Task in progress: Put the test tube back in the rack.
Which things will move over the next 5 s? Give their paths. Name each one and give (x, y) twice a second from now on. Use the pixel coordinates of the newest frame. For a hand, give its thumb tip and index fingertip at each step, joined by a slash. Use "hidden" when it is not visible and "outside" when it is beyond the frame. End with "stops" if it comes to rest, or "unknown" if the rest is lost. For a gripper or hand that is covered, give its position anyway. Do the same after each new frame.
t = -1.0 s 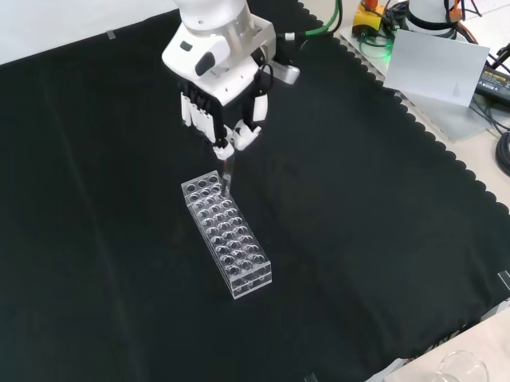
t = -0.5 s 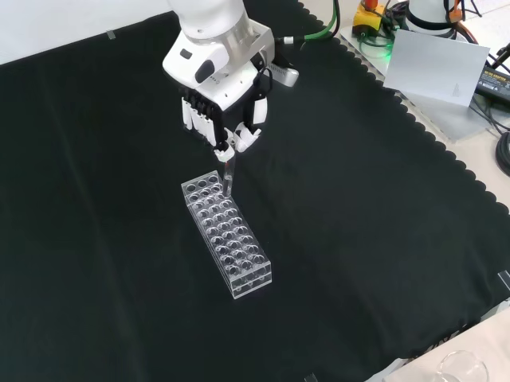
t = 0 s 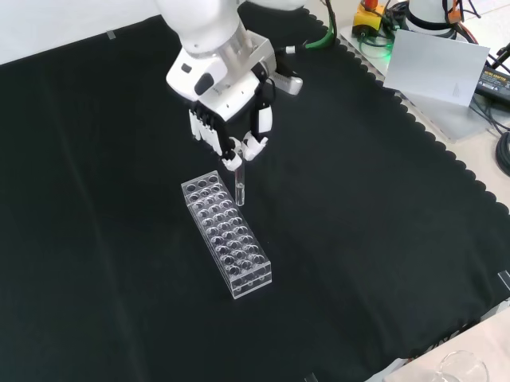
clear glass test tube: (240, 176) (242, 188) (235, 190) (236, 193) (236, 195) (237, 196) (238, 199) (239, 202) (240, 205) stops
white five-fingered robot hand: (248, 156)/(235, 166) (249, 170)/(237, 181) (242, 174)/(230, 184) (242, 177)/(231, 187) (243, 180)/(232, 189) (244, 181)/(233, 191) (245, 184)/(235, 194) (247, 187)/(237, 198) (249, 192)/(240, 202) stops

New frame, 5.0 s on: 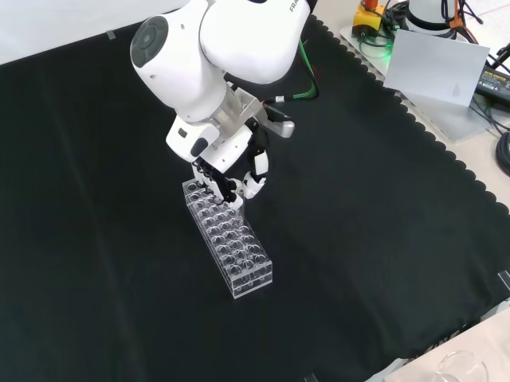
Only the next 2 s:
clear glass test tube: (240, 208) (239, 210) (240, 215) (239, 218) (238, 221)
white five-fingered robot hand: (248, 195)/(238, 205) (246, 197)/(238, 207) (247, 202)/(237, 213) (254, 207)/(231, 220) (261, 210)/(224, 227)

